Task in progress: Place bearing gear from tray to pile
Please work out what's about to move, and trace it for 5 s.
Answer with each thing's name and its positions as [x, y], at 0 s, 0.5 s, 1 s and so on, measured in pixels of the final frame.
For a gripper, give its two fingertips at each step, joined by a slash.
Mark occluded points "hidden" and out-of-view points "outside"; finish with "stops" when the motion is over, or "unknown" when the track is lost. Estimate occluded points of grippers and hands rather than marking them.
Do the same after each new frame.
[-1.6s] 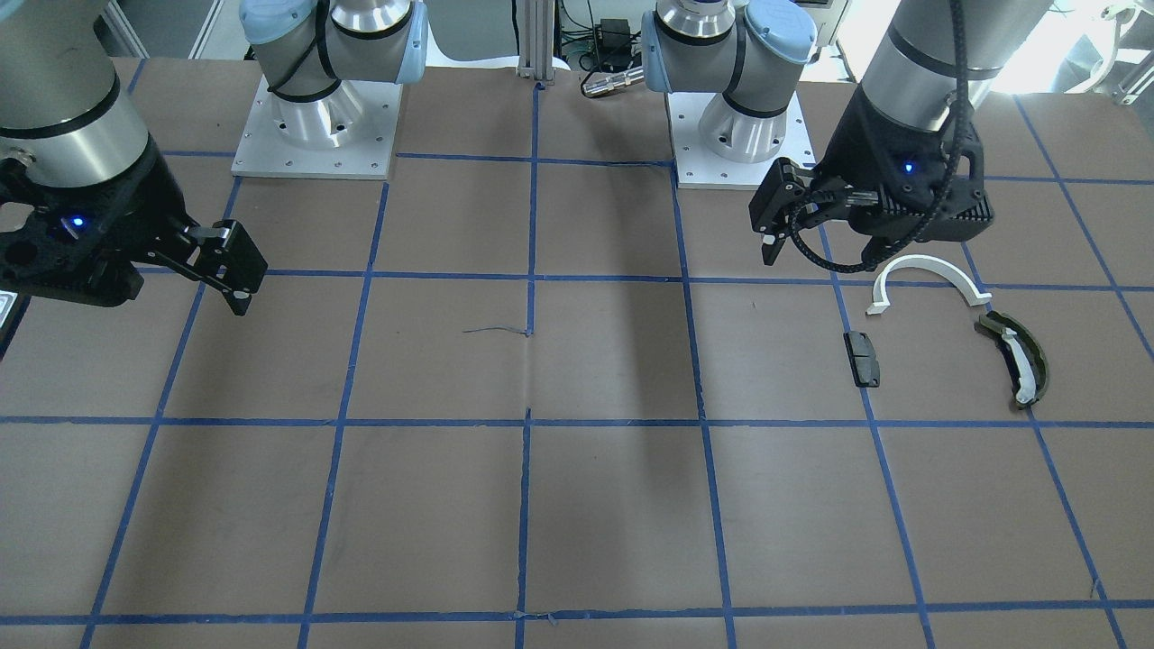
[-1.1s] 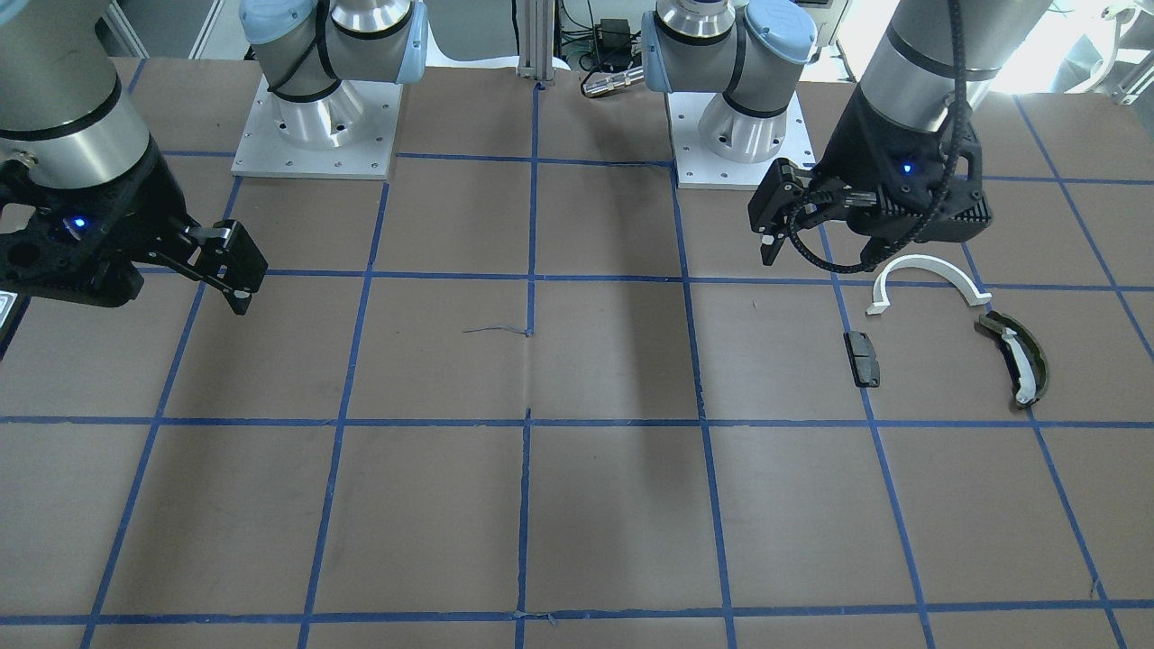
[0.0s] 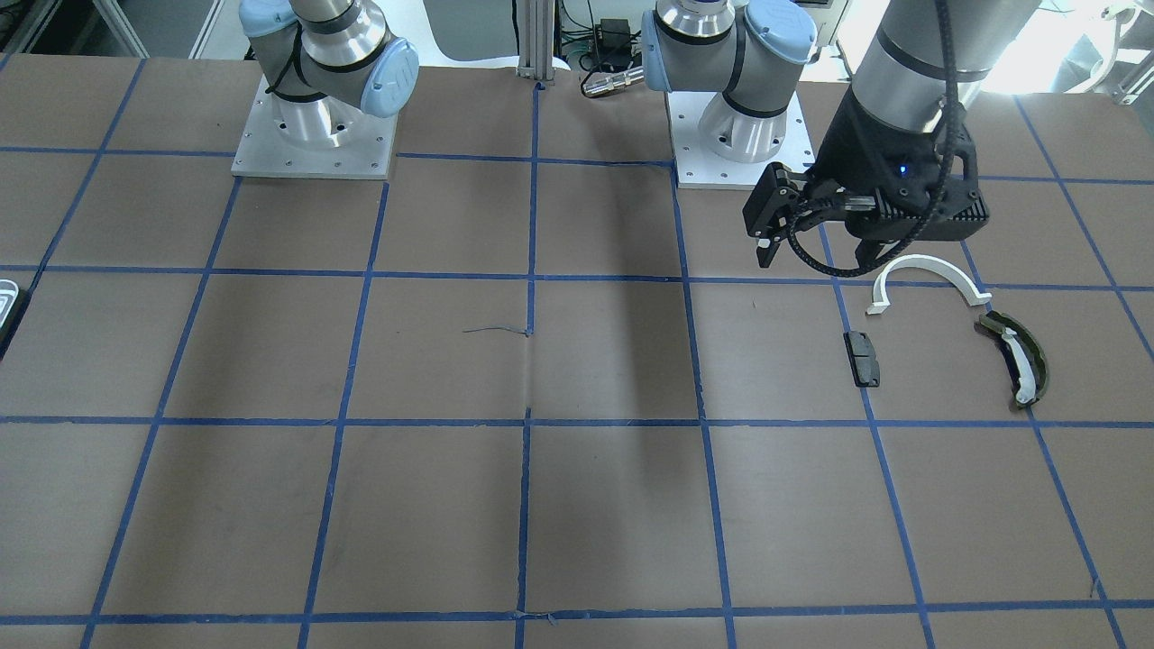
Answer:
robot's right gripper: outside outside outside outside outside outside outside outside outside [191, 418]/[173, 433] [415, 407]/[399, 418]

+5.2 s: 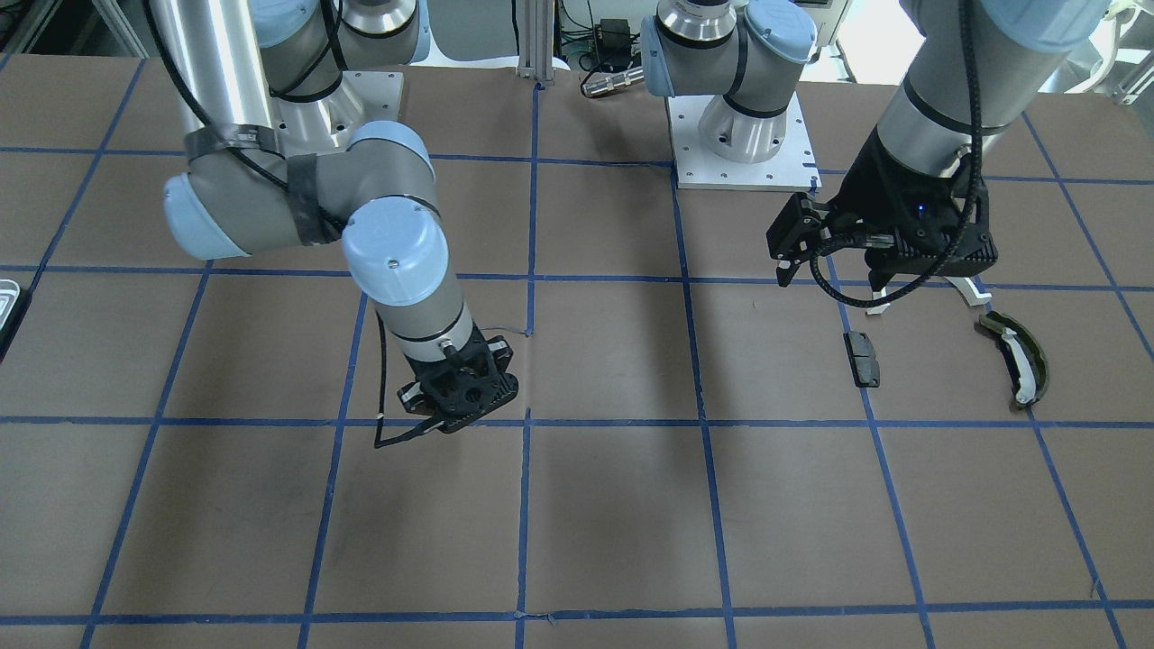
robot's left gripper: [867, 285]/[783, 281] [857, 312]/[777, 308] [841, 323]/[763, 321] [734, 386]/[660, 388] [625, 423]/[557, 429] [586, 420]/[524, 425] [569, 423]/[535, 426] [570, 427]/[553, 428] [760, 423]/[741, 421] [964, 384]/[946, 381] [970, 375]/[956, 372]
robot's right gripper: [482, 400]/[466, 409] [553, 398]/[534, 405] [462, 405]/[391, 428] [179, 399]/[86, 428] outside outside outside outside outside outside outside

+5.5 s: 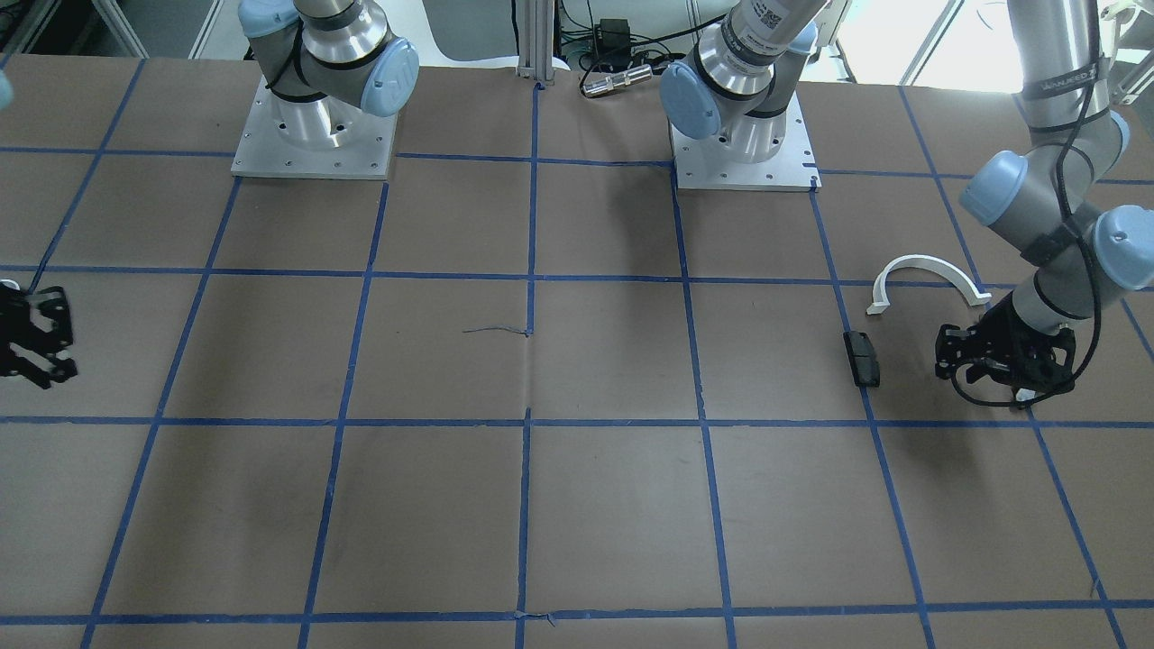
robot's left gripper: [963, 379]/[941, 375] [998, 416]/[940, 401] [909, 446]/[851, 428] [798, 435]/[742, 423] [716, 417]/[662, 411] [651, 404]/[600, 403] [631, 416]/[581, 419] [611, 418]/[578, 419] [605, 428]/[588, 428] [731, 425]/[714, 424] [887, 390]/[871, 386]
robot's right gripper: [71, 371]/[49, 381] [371, 368]/[352, 373] [556, 381]/[539, 385] [551, 393]/[525, 400] [498, 386]/[421, 403] [359, 308]/[268, 315] [341, 232]/[247, 234] [343, 232]/[252, 233] [346, 239]/[255, 240] stops

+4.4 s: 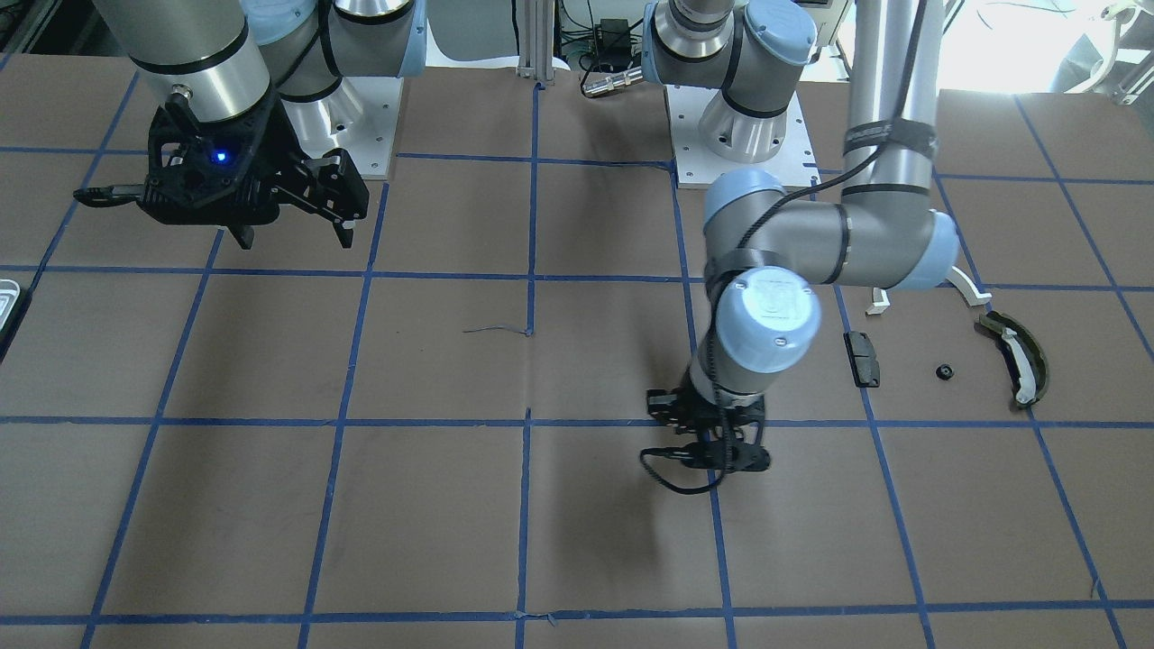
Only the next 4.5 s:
robot's left gripper: [691, 429]/[674, 429] [863, 399]/[846, 396] [942, 361]/[926, 357] [946, 369]/[931, 365] [944, 380]/[925, 374] [945, 377]/[909, 368] [893, 338]/[847, 329] [765, 291]/[712, 286] [797, 233]/[723, 226] [827, 222]/[739, 218]

